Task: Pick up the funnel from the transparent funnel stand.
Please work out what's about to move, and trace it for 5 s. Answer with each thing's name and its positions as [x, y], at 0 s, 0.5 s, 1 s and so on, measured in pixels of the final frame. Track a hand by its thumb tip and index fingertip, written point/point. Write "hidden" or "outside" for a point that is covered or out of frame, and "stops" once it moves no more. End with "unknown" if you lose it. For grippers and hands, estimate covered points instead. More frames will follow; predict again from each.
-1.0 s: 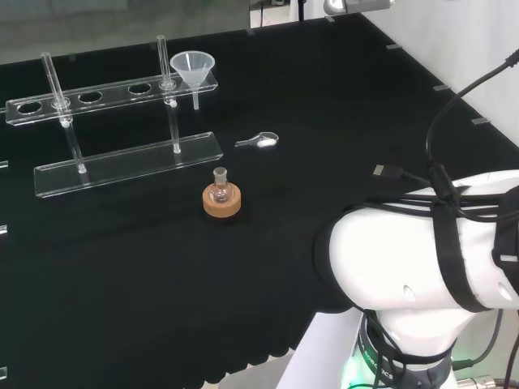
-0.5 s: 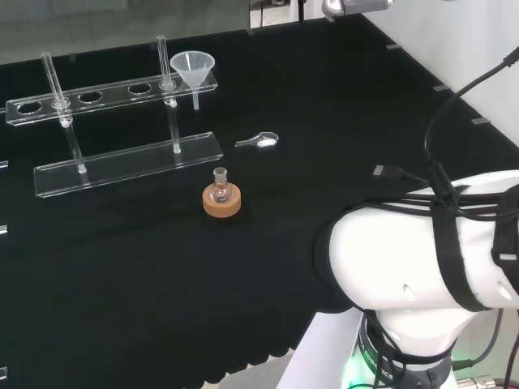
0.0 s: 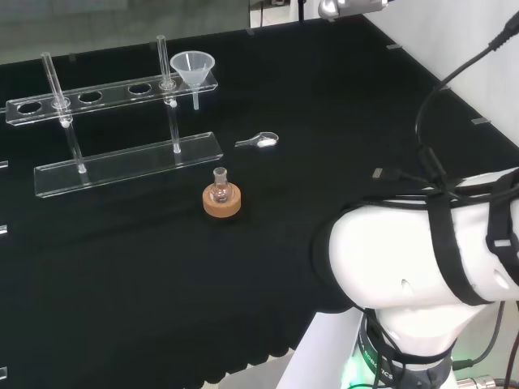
white and black robot hand: outside outside [222, 9]/[246, 2] [208, 19]/[233, 8] [192, 41]/[217, 21] [182, 62]/[205, 37] [180, 75]/[199, 49] [182, 83]/[195, 53] [184, 85]/[196, 55] stops

